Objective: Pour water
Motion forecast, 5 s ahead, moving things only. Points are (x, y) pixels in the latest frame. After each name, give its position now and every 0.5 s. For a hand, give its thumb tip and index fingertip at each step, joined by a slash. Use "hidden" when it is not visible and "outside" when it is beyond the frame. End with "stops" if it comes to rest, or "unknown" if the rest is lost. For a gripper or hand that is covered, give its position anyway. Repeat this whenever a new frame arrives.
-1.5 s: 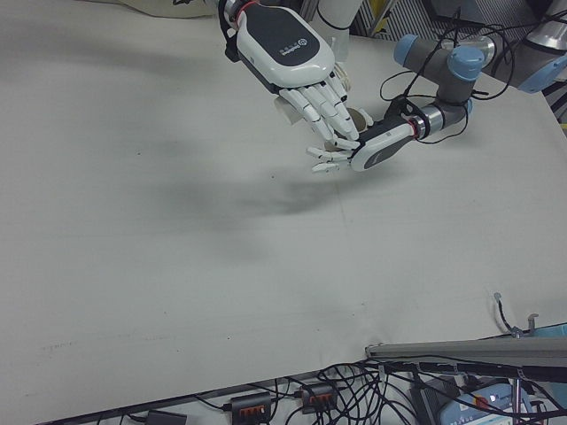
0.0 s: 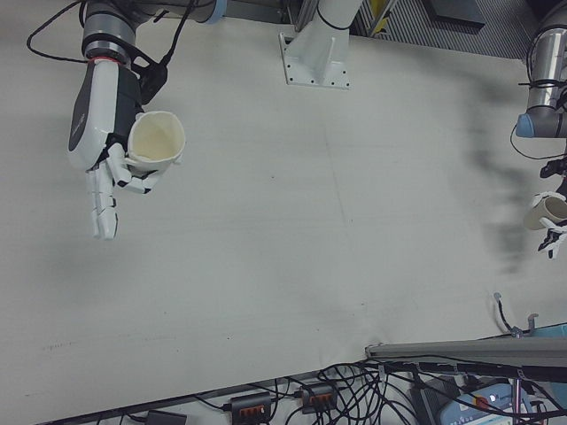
white paper cup: (157, 144) (147, 153) (137, 161) (133, 166) (134, 166) (135, 166) (136, 166) (136, 165) (127, 178) (112, 201) (98, 224)
left robot hand: (179, 163)/(162, 170) (171, 170)/(155, 177) (162, 177)/(147, 184) (158, 181)/(144, 188) (159, 182)/(144, 189) (160, 182)/(145, 189) (160, 181)/(146, 189) (161, 181)/(146, 189) (154, 191)/(136, 202) (143, 207)/(120, 223) (132, 224)/(104, 244)
right robot hand: (532, 205)/(540, 220) (530, 206)/(538, 221) (527, 207)/(536, 222) (527, 208)/(536, 223) (531, 206)/(540, 222) (534, 194)/(541, 229) (538, 185)/(544, 236) (541, 186)/(555, 245) outside outside outside

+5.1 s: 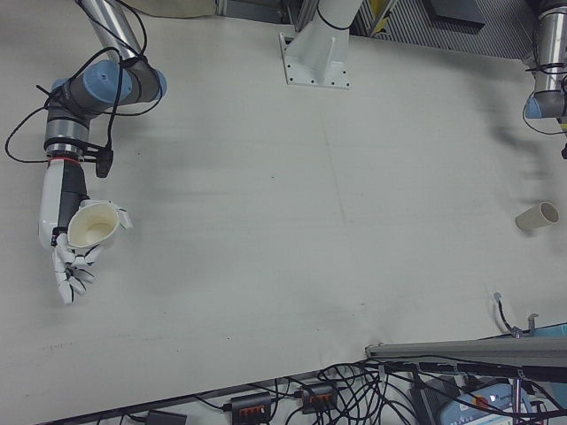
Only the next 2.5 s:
white paper cup: (96, 228) (96, 231) (96, 235) (97, 239) stops
left robot hand: (130, 227)/(101, 248) (129, 226)/(98, 250) (128, 225)/(94, 251) (127, 224)/(91, 253) (129, 214)/(71, 270) (131, 205)/(51, 288)

